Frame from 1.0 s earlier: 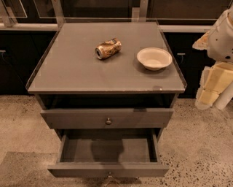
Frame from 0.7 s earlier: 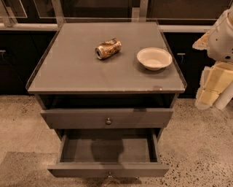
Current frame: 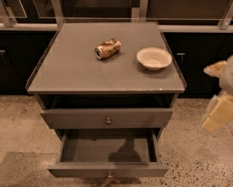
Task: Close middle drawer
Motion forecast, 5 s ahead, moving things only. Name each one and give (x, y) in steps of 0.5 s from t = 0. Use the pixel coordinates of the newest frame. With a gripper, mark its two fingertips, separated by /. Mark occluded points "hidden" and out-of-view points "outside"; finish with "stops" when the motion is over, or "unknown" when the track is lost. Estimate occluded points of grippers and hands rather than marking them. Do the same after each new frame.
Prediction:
gray wooden drawer with metal knob: (109, 153) (109, 153) (109, 153) (109, 153) (109, 153) (109, 153) (109, 153) (109, 153) (109, 153) (109, 150) (109, 147)
robot gripper: (205, 130)/(205, 70) (194, 160)/(206, 104) (182, 182)/(204, 135) (174, 179)/(196, 140) (162, 180)/(182, 148) (155, 180)/(172, 156) (154, 174)/(164, 161) (154, 175)/(158, 170) (150, 180)/(153, 178) (146, 173)/(149, 171) (143, 167)/(145, 164)

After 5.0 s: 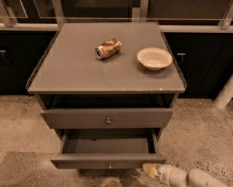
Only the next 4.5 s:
gray wooden drawer with metal knob: (109, 147) (110, 143) (110, 140) (110, 137) (110, 136) stops
robot gripper: (143, 167)/(145, 164) (139, 162)/(141, 159) (133, 155)/(136, 153) (131, 150)/(133, 148) (126, 146)/(128, 143) (126, 144)/(129, 142) (135, 147)/(137, 145) (142, 152)/(144, 149) (149, 156)/(151, 154) (149, 156)/(151, 154)

